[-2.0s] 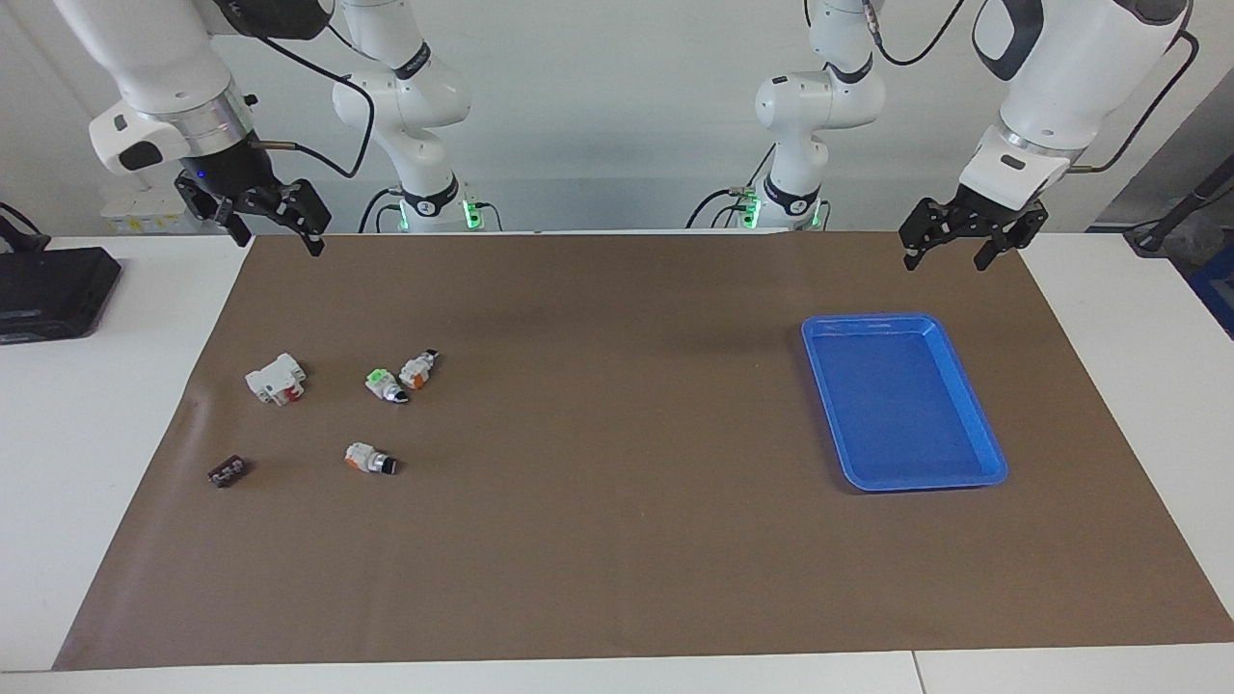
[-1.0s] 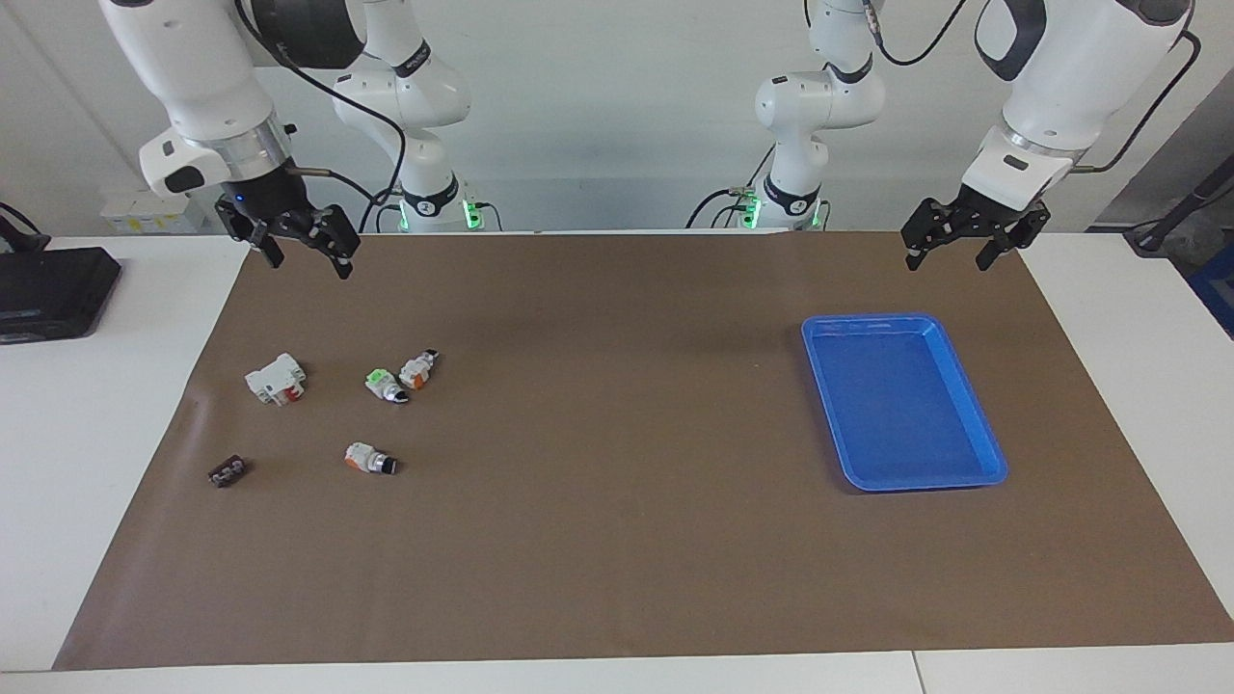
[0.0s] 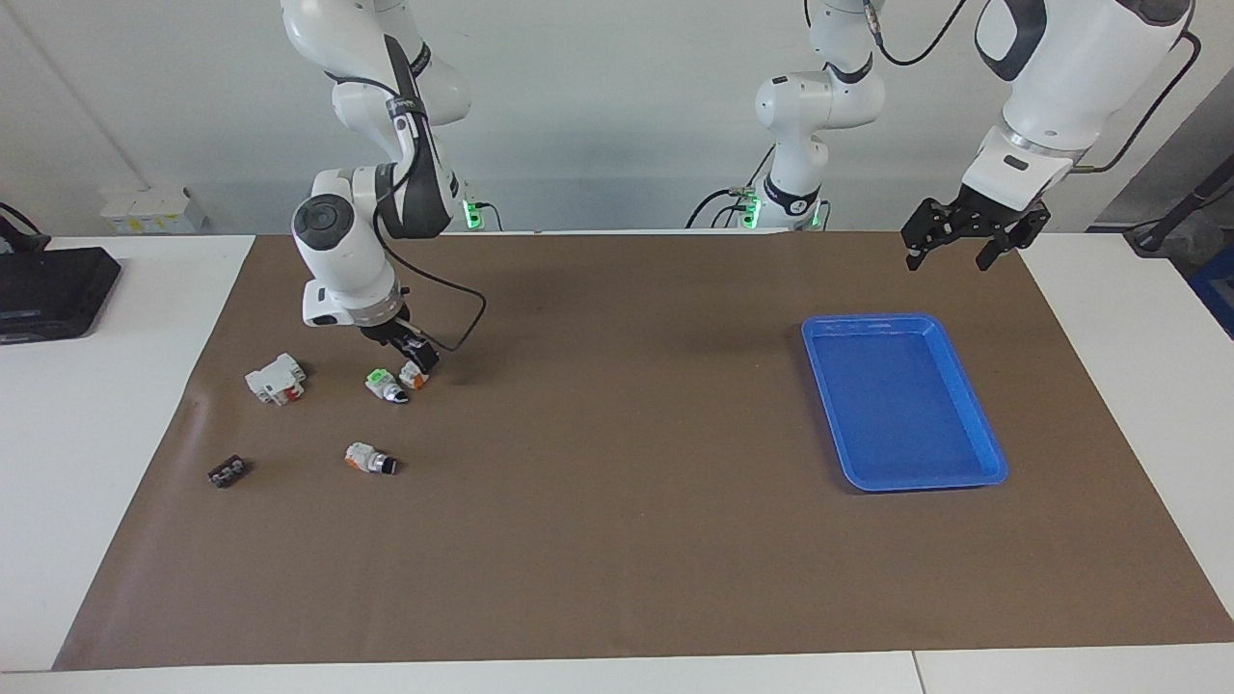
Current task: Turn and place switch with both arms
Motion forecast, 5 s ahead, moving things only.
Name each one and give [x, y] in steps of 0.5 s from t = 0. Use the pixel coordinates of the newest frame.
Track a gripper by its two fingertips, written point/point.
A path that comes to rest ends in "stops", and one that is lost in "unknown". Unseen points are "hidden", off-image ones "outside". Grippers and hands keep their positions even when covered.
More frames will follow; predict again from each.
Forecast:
white and orange switch with black knob: [418, 368] [418, 368] [415, 367] [432, 360] [513, 333] [599, 302] [683, 292] [721, 286] [731, 279] stops
robot's left gripper: [915, 264]/[980, 264] [915, 264]/[980, 264] [915, 264]/[980, 264] [915, 264]/[980, 264] [915, 264]/[980, 264] [911, 264]/[977, 264] [890, 255]/[954, 259] [842, 249]/[892, 267] [785, 249]/[820, 276] [773, 246]/[798, 273] [770, 249]/[790, 272]
robot's right gripper: [389, 344]/[427, 371] [397, 352]/[431, 377] [400, 360]/[426, 379] [422, 363]/[433, 375] [498, 339]/[505, 352] [608, 293]/[610, 309] [705, 276]/[705, 293] [728, 279]/[729, 297] [734, 274]/[736, 291] stops

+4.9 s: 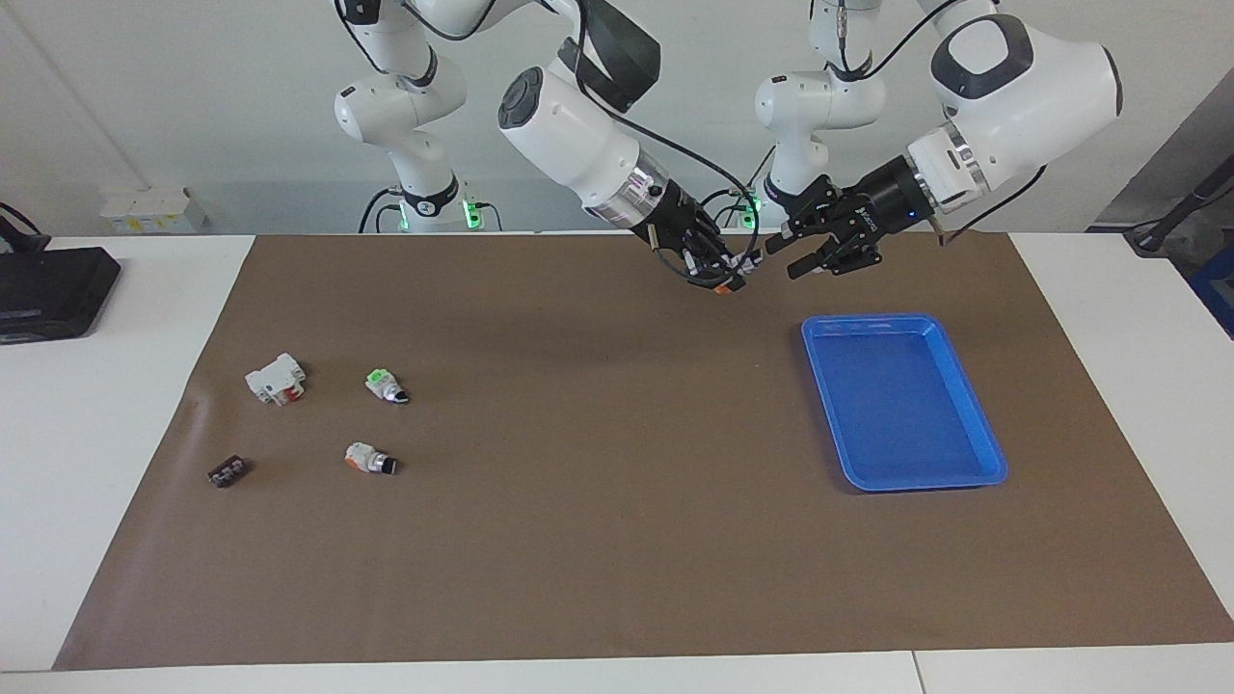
robot's left gripper: [770, 248]/[791, 272] [765, 250]/[783, 272] [751, 245]/[769, 267] [751, 246]/[766, 264] [753, 249]/[762, 260] [753, 250]/[758, 255] [752, 251]/[757, 255] [749, 251]/[753, 255] [745, 255]/[748, 256] [749, 254]/[750, 252] [755, 260]/[754, 256]

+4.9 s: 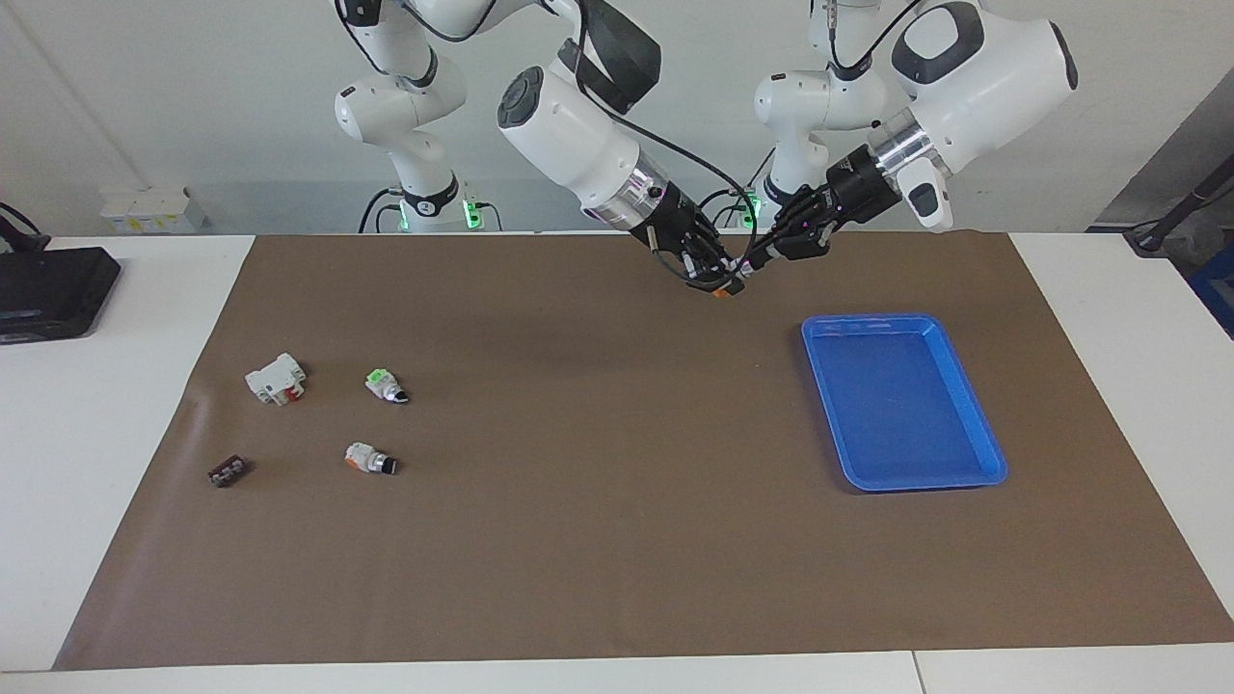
white and orange switch with black knob: [735, 278] [739, 282] [757, 296] [821, 318] [893, 339] [941, 363] [937, 376] stops
robot's left gripper: [754, 260]/[754, 255] [757, 263]/[756, 258] [784, 282]/[782, 278] [832, 303]/[832, 299] [910, 322]/[912, 319] [957, 349]/[961, 347] [951, 362]/[954, 360] [945, 359]/[950, 357] [948, 359]/[973, 351] [948, 357]/[993, 350] [901, 340]/[952, 340]
robot's right gripper: [736, 273]/[739, 290] [737, 275]/[741, 292] [723, 246]/[736, 284] [660, 224]/[695, 251] [523, 271]/[578, 282] [346, 318]/[416, 321] [274, 285]/[344, 292] [265, 257]/[335, 264] [265, 245]/[336, 250] [269, 242]/[341, 247] [272, 232]/[342, 236]

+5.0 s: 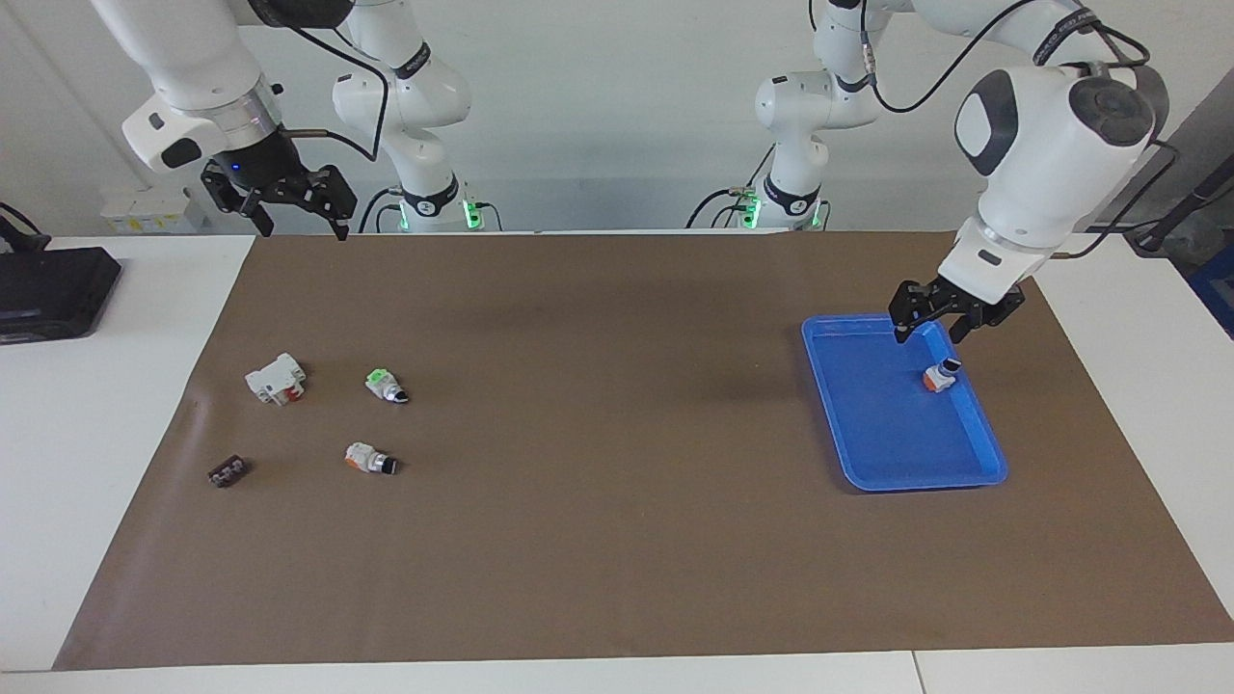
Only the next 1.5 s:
robot's left gripper: [902, 338]/[953, 338] [931, 285]/[1001, 285] [938, 261]/[1010, 261] [935, 257]/[1005, 256]

